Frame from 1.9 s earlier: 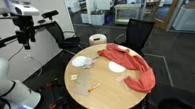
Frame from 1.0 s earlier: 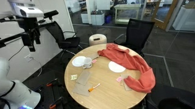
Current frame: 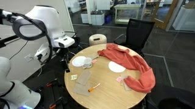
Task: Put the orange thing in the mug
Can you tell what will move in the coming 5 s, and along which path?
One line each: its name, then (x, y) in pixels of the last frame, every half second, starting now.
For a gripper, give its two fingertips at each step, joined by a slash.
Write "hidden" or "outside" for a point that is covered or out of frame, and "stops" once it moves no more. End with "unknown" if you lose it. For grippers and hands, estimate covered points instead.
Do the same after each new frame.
gripper: (69, 71)/(68, 63) (70, 72)/(69, 64) (77, 73)/(75, 65) (85, 81)/(83, 72) (91, 88)/(87, 80) (96, 90)/(92, 82) (99, 90)/(94, 82) (101, 88)/(96, 81) (102, 88)/(97, 81) (102, 85)/(100, 82) (102, 83)/(102, 83)

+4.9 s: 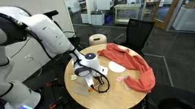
white marker with orange cap: (94, 87) (97, 84) (99, 76) (98, 66) (94, 56) (86, 49) (82, 46) (83, 47) (83, 49) stops
gripper: (102, 84)/(101, 83) (104, 81)/(104, 80) (108, 75)/(108, 74) (108, 66)/(108, 65) (102, 53)/(102, 52) (91, 43)/(91, 43) (88, 41)/(88, 41) (88, 43)/(89, 42) (87, 45)/(88, 45) (87, 46)/(88, 45) (86, 44)/(86, 44)

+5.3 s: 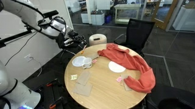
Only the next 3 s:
white marker with orange cap: (84, 50) (85, 50) (86, 52) (86, 55) (86, 58) (87, 61) (87, 63)
gripper: (86, 44)/(87, 44) (87, 45)/(88, 44) (87, 48)/(88, 47) (88, 51)/(88, 51) (88, 53)/(89, 53) (86, 55)/(90, 52) (85, 55)/(90, 51)

